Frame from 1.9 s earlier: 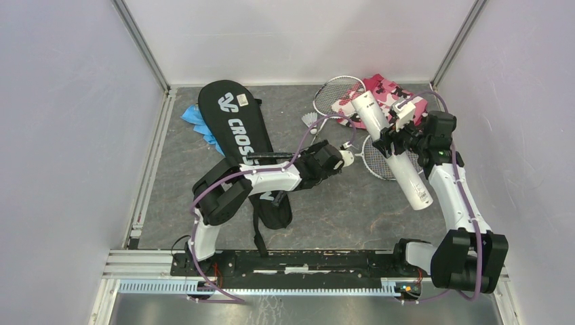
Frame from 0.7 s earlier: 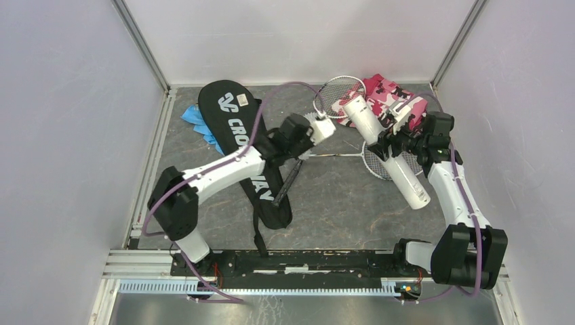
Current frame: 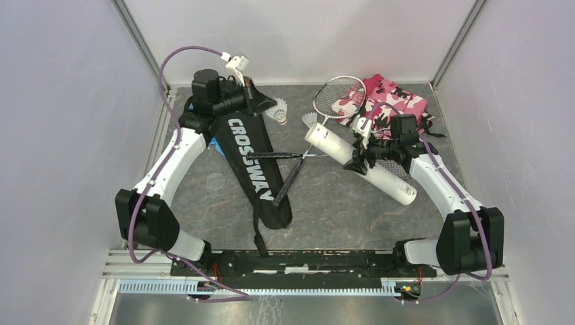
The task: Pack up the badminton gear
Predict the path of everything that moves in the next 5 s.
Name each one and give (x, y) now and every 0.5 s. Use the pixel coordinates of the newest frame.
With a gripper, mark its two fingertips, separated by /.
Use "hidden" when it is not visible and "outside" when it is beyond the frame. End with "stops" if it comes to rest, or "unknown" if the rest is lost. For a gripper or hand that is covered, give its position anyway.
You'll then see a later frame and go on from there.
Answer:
white shuttlecock tube: (360, 163) (351, 162) (349, 162) (348, 162) (349, 160) (350, 161) (352, 161) (354, 161) (359, 158) (366, 156) (368, 155)
white shuttlecock: (279, 111) (288, 120) (294, 127) (297, 130) (298, 128) (302, 131) hidden hidden hidden hidden hidden
robot's left gripper: (277, 103)/(277, 103) (288, 112)/(288, 112) (300, 120)/(300, 120) (297, 122)/(302, 120) (286, 118)/(295, 120) (295, 123)/(301, 129) (316, 142)/(319, 148) (313, 140)/(317, 152) (294, 118)/(303, 132) (291, 102)/(303, 112) (300, 101)/(311, 107)
robot's right gripper: (343, 165)/(348, 149) (336, 166)/(339, 149) (333, 164)/(336, 148) (334, 164)/(337, 147) (335, 163)/(338, 147) (335, 164)/(338, 147) (335, 166)/(338, 149) (337, 164)/(341, 148) (342, 160)/(347, 144) (350, 156)/(357, 140) (351, 156)/(358, 140)

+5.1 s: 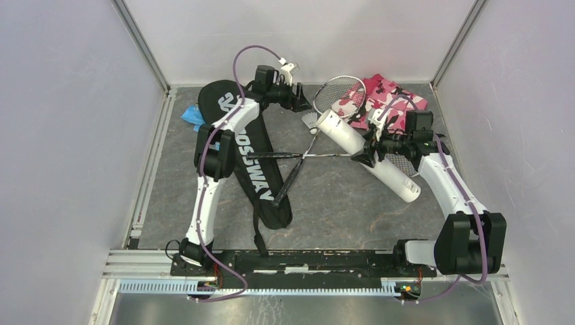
white shuttlecock tube: (368, 155) (370, 157) (370, 158) (370, 159) (370, 159) (361, 162) (356, 165) stops
white shuttlecock: (311, 122) (311, 122) (308, 126) (295, 117) (282, 111) (281, 114) (295, 124) (305, 131) hidden hidden hidden
robot's left gripper: (302, 102)/(312, 108) (308, 115)/(313, 118) (308, 126)/(308, 126) (296, 118)/(296, 118) (279, 110)/(279, 110) (276, 113)/(276, 113) (294, 125)/(294, 125) (311, 139)/(312, 142) (316, 146)/(318, 153) (316, 149)/(317, 161) (294, 132)/(298, 147)
robot's right gripper: (351, 156)/(358, 141) (353, 156)/(360, 141) (353, 157)/(360, 142) (353, 158)/(360, 143) (353, 158)/(360, 144) (345, 162)/(350, 147) (339, 167)/(343, 151) stops

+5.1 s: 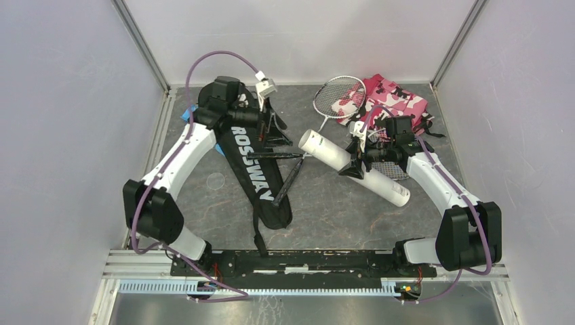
white shuttlecock tube: (354, 168) (354, 168) (354, 168) (354, 168) (354, 168) (354, 168) (354, 168) (348, 170) (340, 174) stops
clear round tube lid: (215, 180) (215, 180) (215, 180) hidden hidden hidden hidden hidden (262, 141) (279, 157) (279, 157)
robot's left gripper: (287, 128)/(292, 142) (248, 119)/(264, 135) (224, 154)/(242, 167) (218, 176)/(233, 188) (220, 183)/(230, 191) (224, 183)/(228, 187) (226, 184)/(226, 184) (243, 162)/(243, 162) (264, 148)/(264, 148) (278, 161)/(278, 161) (280, 165)/(280, 165)
robot's right gripper: (338, 171)/(341, 155) (338, 171)/(341, 155) (338, 171)/(341, 155) (338, 171)/(341, 155) (338, 171)/(341, 155) (338, 171)/(340, 155) (338, 171)/(340, 155) (335, 175)/(336, 158) (326, 183)/(324, 165) (323, 185)/(321, 167) (322, 182)/(320, 165)

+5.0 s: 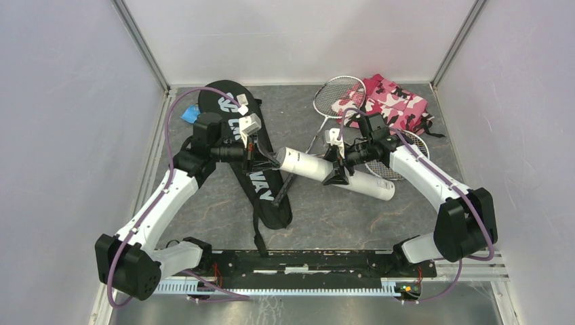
white shuttlecock tube: (336, 174) (336, 174) (337, 174) (337, 174) (339, 176) (344, 175) (354, 163) (372, 176) (381, 204) (381, 200) (384, 192)
clear round tube lid: (279, 157) (280, 158) (280, 158) (282, 159) (285, 160) (289, 155) (302, 133) (317, 149) (323, 189) (324, 184) (326, 176)
robot's left gripper: (280, 165)/(280, 165) (282, 163)/(282, 163) (283, 164)/(283, 164) (283, 163)/(284, 167) (284, 159)/(286, 169) (284, 159)/(288, 172) (254, 127)/(270, 140) (248, 129)/(266, 141) (244, 133)/(263, 142) (240, 133)/(260, 141) (261, 143)/(274, 159)
robot's right gripper: (322, 182)/(320, 165) (321, 182)/(319, 165) (321, 183)/(319, 165) (321, 183)/(319, 166) (322, 184)/(320, 166) (324, 181)/(324, 164) (335, 163)/(341, 146) (353, 182)/(358, 166) (363, 210)/(365, 194) (358, 199)/(361, 176) (341, 183)/(345, 159)

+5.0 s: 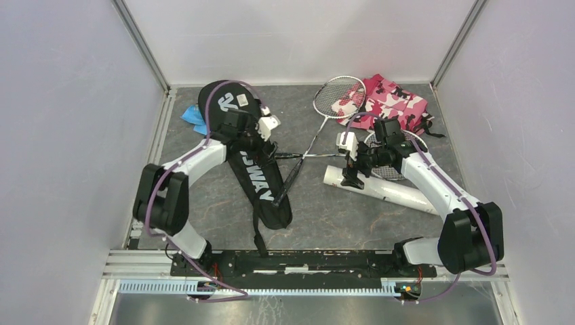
white badminton racket with black grip: (343, 154) (343, 154) (349, 137) (360, 124) (367, 133) stops
black Crossway racket bag: (244, 147) (244, 147) (244, 147) (244, 147) (244, 147) (244, 147) (244, 147) (243, 147) (238, 147) (232, 148) (225, 150)
robot's left gripper: (263, 143)/(275, 160) (279, 154)/(282, 163) (287, 158)/(289, 163) (308, 149)/(311, 153) (313, 152)/(320, 160) (291, 125)/(307, 140) (261, 119)/(279, 130) (250, 121)/(263, 128) (253, 127)/(253, 127) (245, 122)/(245, 122) (231, 123)/(231, 123)
robot's right gripper: (341, 183)/(345, 159) (344, 184)/(349, 161) (350, 179)/(357, 156) stops

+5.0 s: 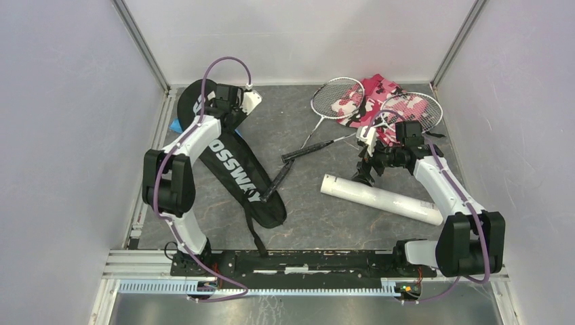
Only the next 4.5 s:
black Crossway racket bag: (225, 150) (220, 148) (215, 148) (210, 149) (206, 146) (195, 143) (180, 140) (179, 140) (216, 148) (251, 159)
robot's left gripper: (231, 122)/(231, 122) (219, 121)/(219, 121) (213, 119)/(213, 119) (203, 117)/(203, 117) (198, 113)/(198, 113) (185, 103)/(185, 103) (163, 111)/(163, 111) (160, 104)/(160, 104) (214, 102)/(214, 102) (268, 129)/(268, 129)
robot's right gripper: (351, 178)/(358, 156) (351, 178)/(358, 157) (351, 179)/(358, 157) (350, 179)/(357, 157) (347, 181)/(353, 160) (347, 181)/(353, 160) (347, 183)/(352, 161) (347, 183)/(352, 161) (344, 180)/(350, 158) (334, 147)/(346, 129)

